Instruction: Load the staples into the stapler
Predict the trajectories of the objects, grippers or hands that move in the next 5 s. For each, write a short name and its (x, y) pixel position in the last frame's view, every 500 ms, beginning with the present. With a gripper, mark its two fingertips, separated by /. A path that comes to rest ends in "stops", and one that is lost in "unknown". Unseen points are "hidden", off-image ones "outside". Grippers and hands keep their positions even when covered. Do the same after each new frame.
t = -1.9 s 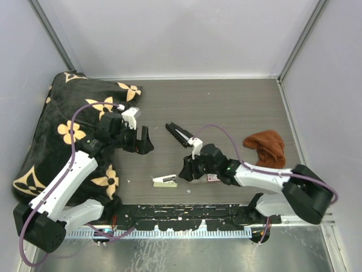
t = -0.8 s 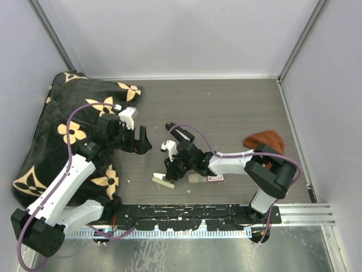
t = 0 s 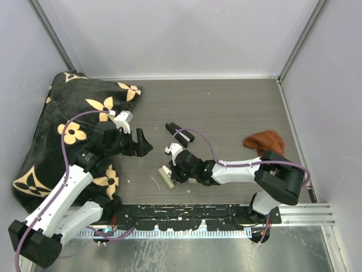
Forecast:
robot's left gripper: (137, 144)/(152, 146) (155, 167)/(169, 175) (161, 172)/(176, 182) (158, 170)/(174, 179) (146, 162)/(165, 170) (136, 155)/(155, 157) (140, 151)/(159, 155) (147, 158)/(164, 163) (145, 161)/(159, 165) (145, 163)/(155, 165) (147, 164)/(153, 165)

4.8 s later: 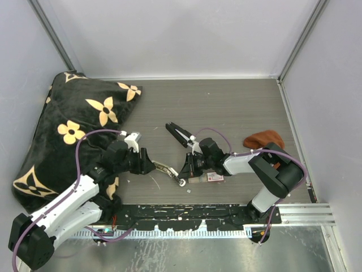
small beige and white stapler: (169, 171) (169, 171) (169, 172) (171, 174) (172, 176) (168, 173) (165, 170) (163, 170) (163, 172) (161, 171) (159, 169)
robot's left gripper: (147, 165)/(155, 166) (147, 164)/(152, 164) (151, 163)/(154, 163) (153, 163)/(156, 164) (155, 165)/(158, 166) (155, 165)/(157, 166) (148, 161)/(151, 161) (144, 161)/(147, 162) (144, 164)/(146, 164) (144, 163)/(146, 163) (145, 159)/(147, 160)

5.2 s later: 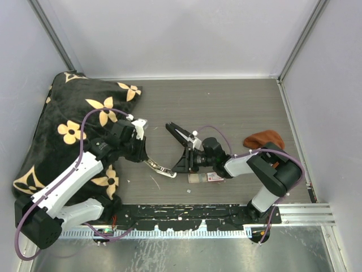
small beige and white stapler: (158, 168) (156, 167) (153, 167) (153, 166) (152, 166) (152, 166) (152, 166) (151, 164) (151, 162) (151, 162) (152, 165)
robot's right gripper: (171, 171)/(175, 172) (173, 167)/(176, 169) (163, 164)/(166, 163) (154, 168)/(156, 167) (152, 166)/(155, 165) (152, 164)/(154, 163) (148, 161)/(151, 160) (157, 171)/(160, 170) (169, 179)/(172, 178) (167, 176)/(174, 173) (152, 161)/(166, 158)

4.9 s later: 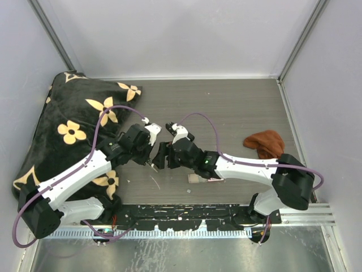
small beige and white stapler: (152, 164) (154, 166) (157, 168) (155, 166) (157, 163) (156, 161) hidden hidden hidden hidden (162, 167)
robot's left gripper: (146, 156)/(148, 158) (145, 157)/(147, 158) (143, 155)/(146, 157) (140, 153)/(142, 154) (142, 151)/(144, 152) (144, 148)/(145, 148) (150, 153)/(162, 162) (156, 150)/(165, 167) (160, 154)/(164, 169) (161, 160)/(162, 164) (166, 158)/(168, 163)
robot's right gripper: (153, 161)/(167, 159) (152, 162)/(167, 160) (168, 175)/(181, 175) (168, 174)/(175, 174) (169, 171)/(173, 171) (169, 170)/(173, 170) (171, 168)/(178, 167) (186, 162)/(194, 160) (187, 166)/(194, 164) (188, 165)/(195, 164) (187, 167)/(194, 171)

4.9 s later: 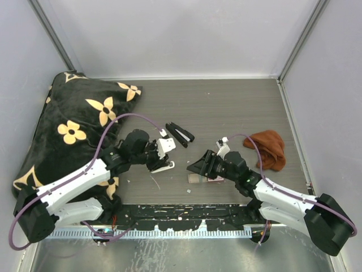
small beige and white stapler: (162, 167) (165, 169) (166, 169) (166, 169) (166, 169) (180, 158) (184, 158) hidden (182, 160) (179, 162) (178, 161)
robot's left gripper: (166, 158)/(168, 163) (169, 161)/(170, 167) (169, 161)/(170, 167) (169, 161)/(171, 167) (169, 160)/(170, 166) (169, 146)/(179, 165) (174, 145)/(191, 151) (174, 150)/(192, 155) (164, 151)/(182, 156) (140, 158)/(159, 159) (138, 159)/(157, 159)
robot's right gripper: (188, 168)/(195, 171) (180, 162)/(185, 166) (178, 165)/(182, 168) (174, 168)/(177, 170) (173, 167)/(174, 167) (184, 158)/(185, 158) (191, 157)/(192, 157) (192, 158)/(193, 159) (195, 160)/(197, 160) stops

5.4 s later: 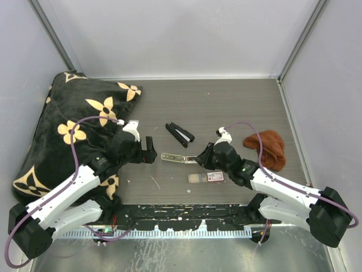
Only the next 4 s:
small beige and white stapler: (180, 159) (180, 159) (177, 156) (176, 158) (176, 157) (174, 158) (171, 159) (167, 160) (160, 159)
robot's left gripper: (137, 152)/(156, 153) (148, 151)/(165, 153) (149, 156)/(164, 155) (154, 153)/(165, 152) (159, 153)/(164, 153) (157, 156)/(160, 155) (153, 155)/(157, 155) (147, 155)/(152, 156) (144, 153)/(149, 154)
robot's right gripper: (196, 159)/(198, 159) (195, 159)/(196, 160) (188, 156)/(190, 156) (186, 157)/(187, 157) (186, 155)/(187, 156) (183, 158)/(185, 159) (179, 161)/(184, 163) (180, 160)/(186, 162) (181, 167)/(189, 165)

